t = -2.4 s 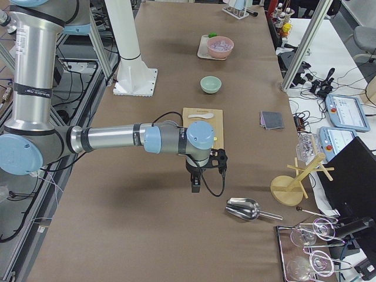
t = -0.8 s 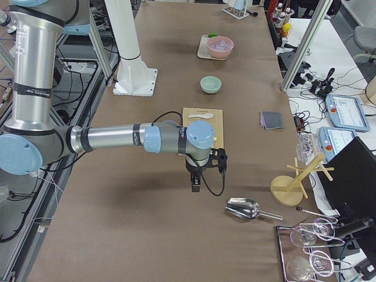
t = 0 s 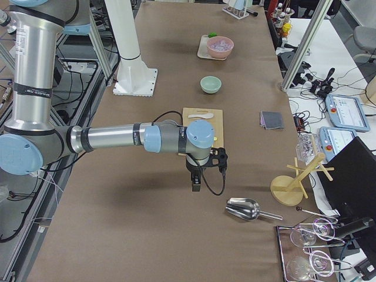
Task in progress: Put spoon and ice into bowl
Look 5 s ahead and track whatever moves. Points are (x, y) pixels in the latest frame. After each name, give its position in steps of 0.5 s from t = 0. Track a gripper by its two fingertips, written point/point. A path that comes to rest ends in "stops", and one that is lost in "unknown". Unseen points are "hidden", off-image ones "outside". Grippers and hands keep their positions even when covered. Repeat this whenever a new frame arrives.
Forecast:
robot's left gripper: outside outside outside outside (225, 2)/(227, 6) (222, 21)/(225, 26) (223, 33)/(226, 38) (223, 37)/(225, 43) (221, 39)/(223, 45) stops
robot's right gripper: (194, 167)/(195, 187) (194, 167)/(195, 188) (194, 168)/(195, 188) (195, 167)/(196, 187) (195, 166)/(196, 186) (207, 153)/(211, 172) (211, 142)/(216, 160) (213, 131)/(217, 149) (213, 127)/(218, 144) (213, 124)/(218, 141) (214, 122)/(219, 139)

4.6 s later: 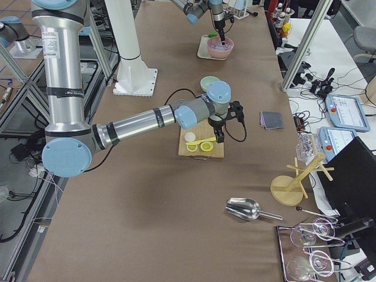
robot's left gripper: (220, 41)/(222, 45) (220, 42)/(221, 44) (219, 43)/(219, 43) (221, 38)/(221, 38) (221, 40)/(222, 42) (219, 43)/(220, 48) (219, 47)/(220, 50) (220, 48)/(221, 51) (220, 48)/(221, 51) (221, 50)/(221, 51) (223, 46)/(223, 47)

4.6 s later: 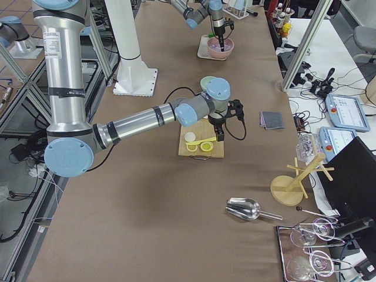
white spoon: (201, 116) (201, 116) (201, 116) (201, 116) (201, 116) (201, 116) (201, 116) (202, 116) (203, 113) (204, 110) (207, 101)
clear ice cube: (223, 50) (225, 45) (228, 41) (228, 45) (223, 57) (219, 66) (216, 73) (216, 78) hidden hidden hidden
robot's left gripper: (221, 50)/(221, 51) (223, 44)/(224, 45) (227, 36)/(227, 38) (227, 45)/(228, 46) (221, 59)/(222, 60) (216, 68)/(217, 69) (216, 74)/(217, 75) (215, 77)/(216, 79) (215, 79)/(216, 80) (213, 78)/(215, 81) (211, 65)/(212, 70)
robot's right gripper: (214, 123)/(219, 139) (214, 122)/(219, 138) (213, 115)/(216, 130) (206, 107)/(207, 121) (199, 107)/(200, 117) (197, 108)/(198, 115) (197, 109)/(199, 117) (197, 111)/(199, 118) (198, 115)/(198, 118) (200, 112)/(200, 114) (204, 101)/(204, 103)

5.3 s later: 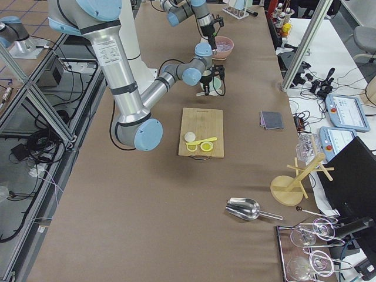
white spoon: (209, 93) (208, 87) (206, 81) (205, 78) hidden hidden hidden (206, 83) stops
robot's left gripper: (215, 49)/(215, 54) (226, 19)/(224, 26) (230, 4)/(227, 11) (230, 5)/(227, 12) (230, 7)/(227, 14) (226, 5)/(224, 13) outside/(220, 3) outside outside stops
robot's right gripper: (206, 92)/(207, 94) (210, 82)/(210, 84) (206, 79)/(206, 81) (202, 77)/(202, 79) (210, 74)/(211, 82) (216, 92)/(222, 103) (223, 118)/(232, 129) (228, 137)/(234, 153) (222, 168)/(225, 188) (216, 178)/(217, 199) (211, 182)/(211, 204)

